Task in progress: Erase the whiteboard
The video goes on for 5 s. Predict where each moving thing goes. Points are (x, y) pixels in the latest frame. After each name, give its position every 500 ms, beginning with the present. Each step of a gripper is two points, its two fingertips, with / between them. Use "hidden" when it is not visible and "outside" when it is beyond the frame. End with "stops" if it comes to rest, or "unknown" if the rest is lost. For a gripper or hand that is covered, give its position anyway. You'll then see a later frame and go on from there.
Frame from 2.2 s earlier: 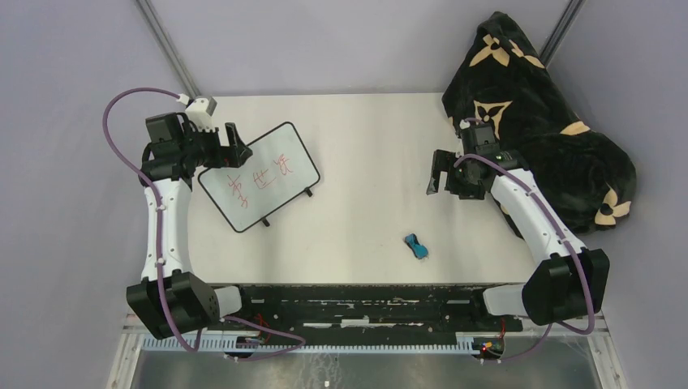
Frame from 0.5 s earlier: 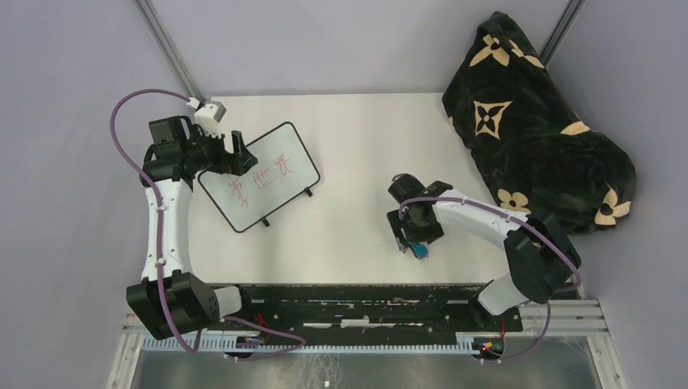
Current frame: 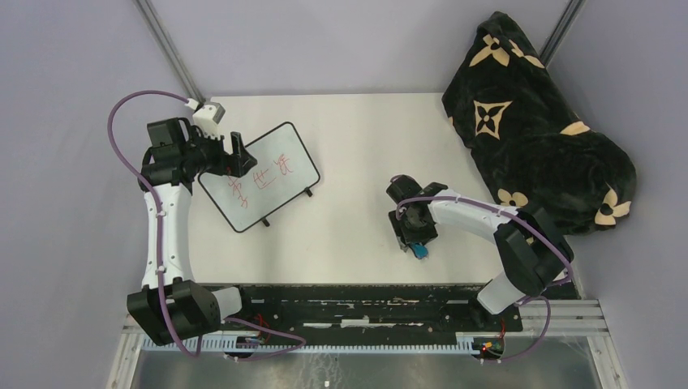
small blue eraser: (416, 246) (416, 247) (419, 247) (419, 247) (420, 247) (420, 247) (414, 230) (391, 197) (364, 190) (353, 184) (348, 186)
robot's left gripper: (230, 154)/(256, 160) (230, 155)/(256, 160) (232, 157)/(256, 162) (232, 158)/(256, 163) (232, 158)/(256, 163) (232, 158)/(256, 163) (232, 159)/(256, 163) (234, 159)/(256, 164) (226, 135)/(246, 144) (235, 147)/(248, 154) (218, 149)/(230, 154)
robot's right gripper: (404, 249)/(421, 243) (411, 249)/(421, 246) (416, 244)/(416, 244) (409, 247)/(424, 243) (411, 246)/(426, 242) (419, 251)/(424, 250) (417, 236)/(417, 236) (389, 193)/(389, 193) (358, 188)/(358, 188) (353, 185)/(353, 185) (351, 187)/(351, 187)

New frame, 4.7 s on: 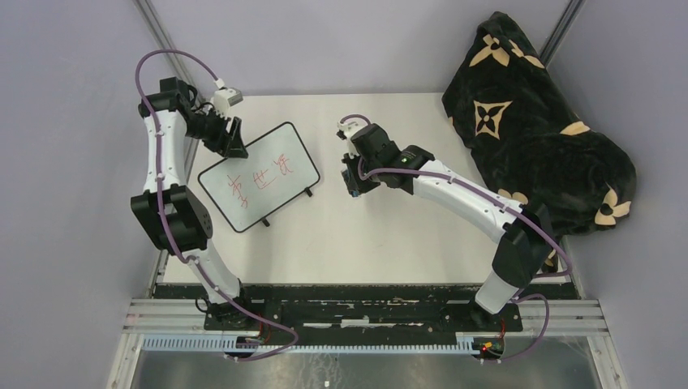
small blue eraser: (351, 184) (346, 188) (340, 190) (330, 185) hidden hidden hidden hidden hidden hidden hidden
robot's left gripper: (236, 147)/(248, 154) (214, 160)/(225, 164) (204, 174)/(214, 176) (205, 176)/(212, 178) (207, 179)/(210, 181) (206, 183)/(207, 183) stops
robot's right gripper: (352, 185)/(352, 185) (348, 189)/(348, 189) (340, 192)/(340, 192) (332, 188)/(332, 188) (310, 173)/(310, 173) (298, 167)/(298, 167) (293, 151)/(293, 151) (286, 148)/(286, 148) (270, 157)/(270, 157) (261, 167)/(261, 167) (284, 149)/(284, 149)

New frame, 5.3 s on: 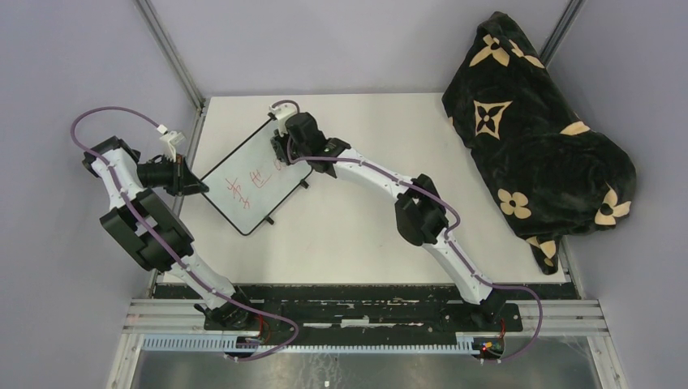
robot's right gripper: (279, 153)/(279, 153) (263, 176)/(263, 176) (291, 160)/(291, 160) (291, 161)/(291, 161) (261, 187)/(261, 187) (281, 168)/(281, 168) (282, 167)/(282, 167) (252, 200)/(252, 200) (265, 185)/(265, 185) (300, 157)/(300, 157) (290, 160)/(290, 160)

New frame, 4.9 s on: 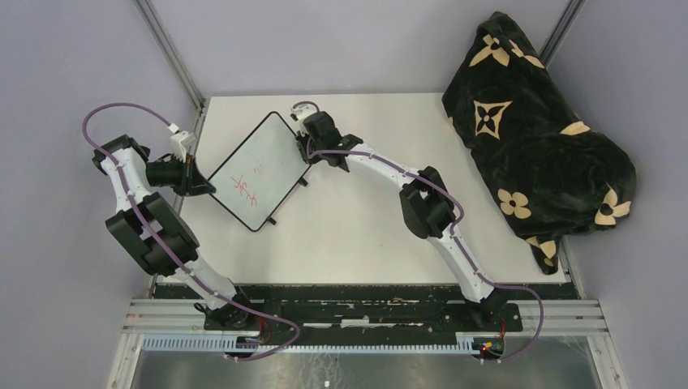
robot's right gripper: (305, 155)/(305, 155) (261, 171)/(261, 171) (257, 174)/(257, 174) (281, 161)/(281, 161) (274, 180)/(274, 180) (258, 201)/(258, 201) (244, 218)/(244, 218) (264, 209)/(264, 209) (269, 202)/(269, 202) (260, 204)/(260, 204) (261, 202)/(261, 202)

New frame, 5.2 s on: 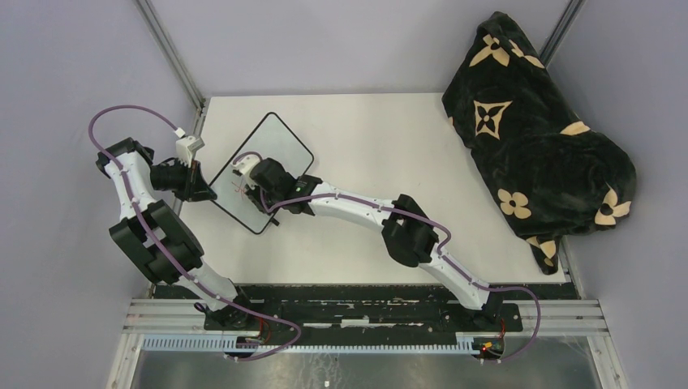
robot's right gripper: (261, 202)/(261, 202) (255, 194)/(255, 194) (258, 188)/(258, 188) (253, 194)/(253, 194) (244, 197)/(244, 197) (237, 201)/(237, 201) (256, 178)/(256, 178) (271, 160)/(271, 160) (233, 194)/(233, 194) (244, 182)/(244, 182) (262, 168)/(262, 168)

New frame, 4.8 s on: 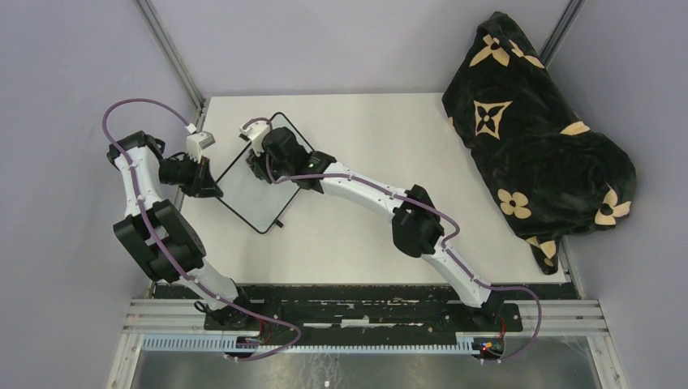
small blue eraser: hidden hidden hidden hidden hidden hidden hidden hidden hidden (405, 143) (416, 174)
robot's left gripper: (221, 193)/(222, 194) (221, 194)/(222, 195) (221, 195)/(222, 195) (221, 194)/(222, 195) (222, 195)/(223, 195) (221, 195)/(222, 196) (217, 194)/(222, 197) (203, 175)/(224, 181) (153, 149)/(187, 147) (158, 193)/(191, 187) (163, 208)/(193, 199)
robot's right gripper: (259, 168)/(259, 168) (254, 187)/(254, 187) (248, 204)/(248, 204) (276, 199)/(276, 199) (297, 188)/(297, 188) (321, 148)/(321, 148) (368, 137)/(368, 137) (385, 136)/(385, 136) (407, 138)/(407, 138) (406, 141)/(406, 141) (416, 170)/(416, 170)

